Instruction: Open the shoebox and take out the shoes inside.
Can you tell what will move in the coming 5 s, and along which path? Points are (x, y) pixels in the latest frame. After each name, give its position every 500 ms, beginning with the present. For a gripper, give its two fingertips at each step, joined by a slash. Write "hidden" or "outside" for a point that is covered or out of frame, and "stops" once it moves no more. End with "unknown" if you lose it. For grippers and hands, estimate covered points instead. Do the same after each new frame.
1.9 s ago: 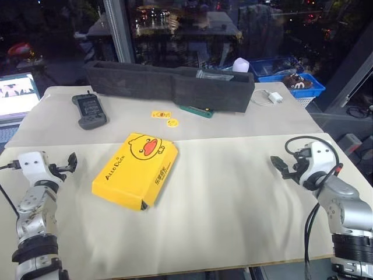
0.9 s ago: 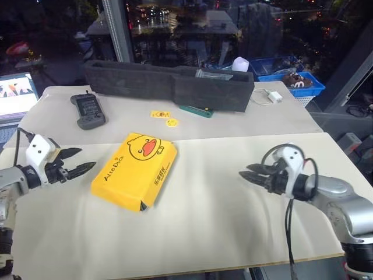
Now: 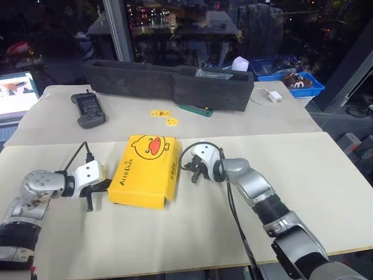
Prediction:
yellow-lidded shoebox: (145, 172) (160, 173) (162, 173) (161, 173) (155, 172) (142, 171) (125, 178) (122, 180) stops
left gripper: (118, 184)/(117, 183) (120, 187)/(118, 185) (101, 189)/(99, 187) (91, 205)/(89, 203) (97, 211)/(95, 209) (100, 213)/(98, 211) (93, 220)/(91, 217) (96, 202)/(94, 200) (104, 189)/(102, 187) (107, 188)/(106, 187) (108, 187)/(107, 186)
right gripper: (183, 167)/(185, 165) (199, 165)/(201, 164) (206, 171)/(208, 169) (203, 173)/(204, 172) (181, 173)/(181, 171) (134, 156)/(135, 155) (124, 158)/(125, 156) (135, 157)/(136, 155) (144, 165)/(136, 147) (153, 181)/(137, 168) (160, 179)/(143, 169)

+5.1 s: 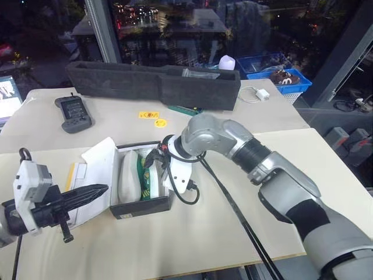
yellow-lidded shoebox: (121, 180) (121, 180) (121, 180) (119, 182) (110, 184) (111, 170) (117, 172) (121, 175) (118, 174) stops
green shoe with white sole: (153, 174) (151, 176) (151, 176) (150, 177) (140, 177) (132, 162) (129, 159) (133, 143) (206, 118) (224, 137) (224, 148)
green shoe with white sole: (132, 177) (132, 177) (132, 177) (131, 178) (121, 180) (114, 167) (114, 171) (136, 174) (133, 173) stops
left gripper: (108, 187)/(107, 185) (109, 186)/(107, 184) (110, 185)/(108, 184) (111, 186)/(109, 184) (113, 184)/(111, 182) (118, 184)/(117, 183) (119, 185)/(117, 183) (117, 187)/(115, 185) (108, 184)/(106, 183) (99, 186)/(97, 184) (93, 185)/(91, 183)
right gripper: (161, 177)/(144, 167) (157, 183)/(142, 175) (153, 180)/(146, 176) (151, 181)/(145, 177) (143, 176)/(139, 172) (142, 156)/(139, 151) (142, 155)/(139, 150) (147, 139)/(146, 134) (211, 121)/(214, 116) (222, 145)/(224, 134) (218, 161)/(219, 144)

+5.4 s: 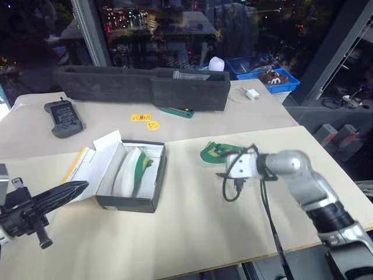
yellow-lidded shoebox: (117, 174) (116, 175) (113, 177) (110, 178) (111, 177) (122, 170) (129, 168) (133, 167) (138, 166) (146, 164) (149, 165)
green shoe with white sole: (225, 156) (226, 155) (224, 155) (220, 156) (221, 156) (220, 156) (224, 156) (226, 155) (231, 156) (238, 156) (243, 161)
green shoe with white sole: (131, 173) (131, 174) (127, 175) (124, 177) (126, 175) (131, 166) (138, 144) (182, 139) (216, 157) (231, 174) (243, 180)
left gripper: (89, 184)/(87, 182) (88, 176)/(86, 175) (85, 177)/(83, 175) (83, 176)/(81, 175) (82, 177)/(81, 175) (85, 178)/(83, 176) (86, 179)/(84, 178) (93, 180)/(91, 177) (97, 179)/(96, 178) (100, 181)/(98, 179) (103, 178)/(101, 176)
right gripper: (216, 174)/(215, 151) (158, 165)/(147, 152) (134, 182)/(122, 173) (128, 184)/(117, 176) (127, 178)/(119, 171) (132, 161)/(128, 155) (147, 136)/(144, 127) (190, 129)/(191, 121) (221, 147)/(218, 140) (234, 166)/(224, 162) (246, 178)/(234, 177)

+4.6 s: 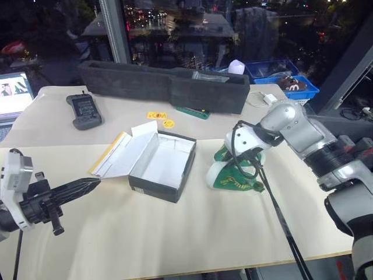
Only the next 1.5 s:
green shoe with white sole: (234, 177) (242, 180) (239, 180) (237, 180)
left gripper: (101, 181)/(99, 179) (103, 177)/(101, 176) (106, 175)/(104, 173) (110, 173)/(108, 171)
right gripper: (237, 170)/(225, 166) (246, 178)/(234, 177) (241, 175)/(230, 168) (233, 170)/(226, 156)

